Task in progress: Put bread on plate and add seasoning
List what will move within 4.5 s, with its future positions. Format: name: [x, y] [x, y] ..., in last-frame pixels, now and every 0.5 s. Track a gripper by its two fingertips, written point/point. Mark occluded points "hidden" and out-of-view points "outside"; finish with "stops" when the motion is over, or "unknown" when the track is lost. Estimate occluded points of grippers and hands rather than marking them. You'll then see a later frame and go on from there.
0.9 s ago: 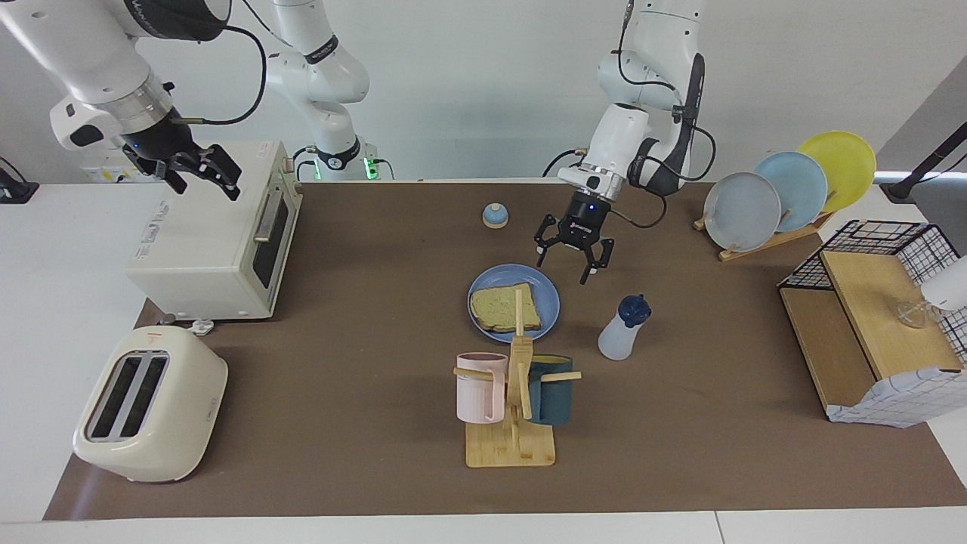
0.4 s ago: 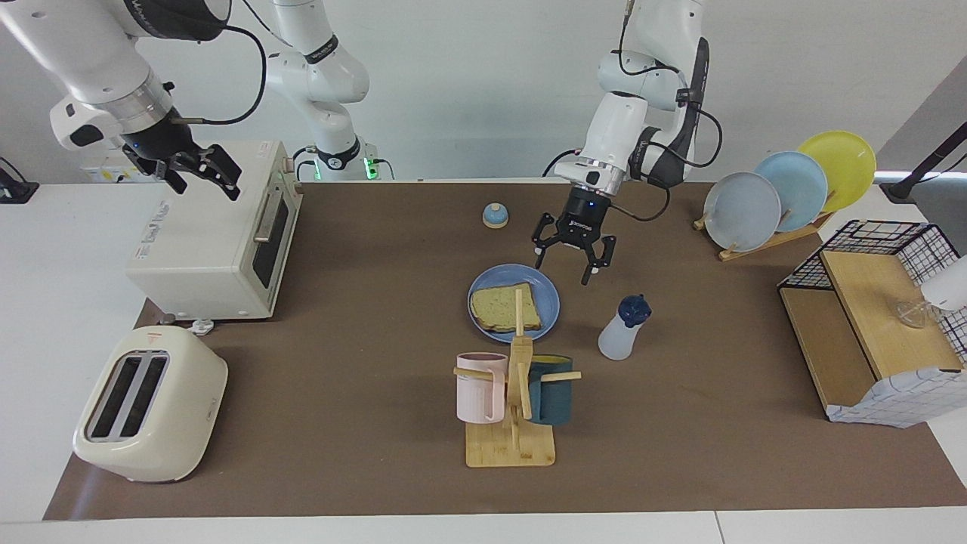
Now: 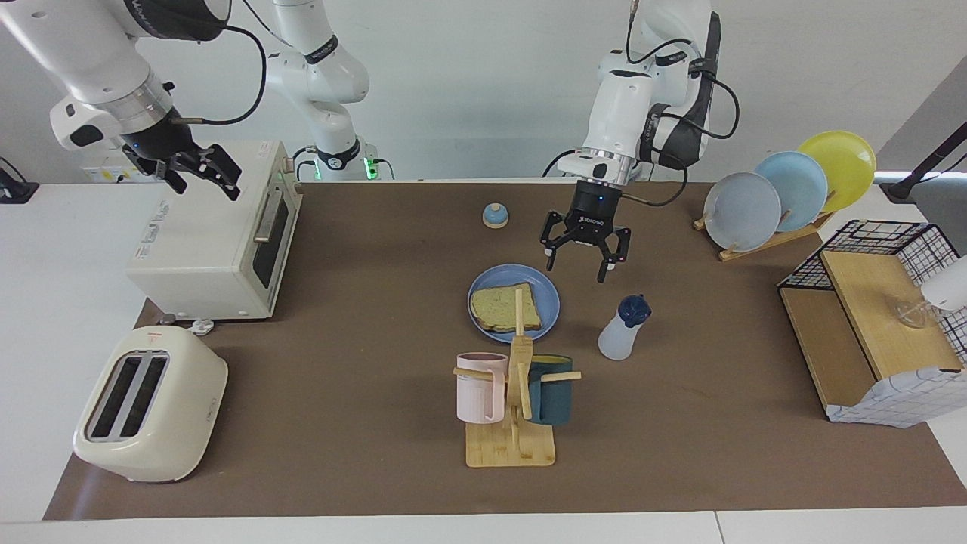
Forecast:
robot's left gripper: [566, 271]/[616, 277] [592, 261]/[642, 262] [651, 256]/[704, 258] [702, 249]/[755, 253] [700, 235]/[751, 238] [708, 201]/[759, 203] [703, 194]/[753, 195] stops

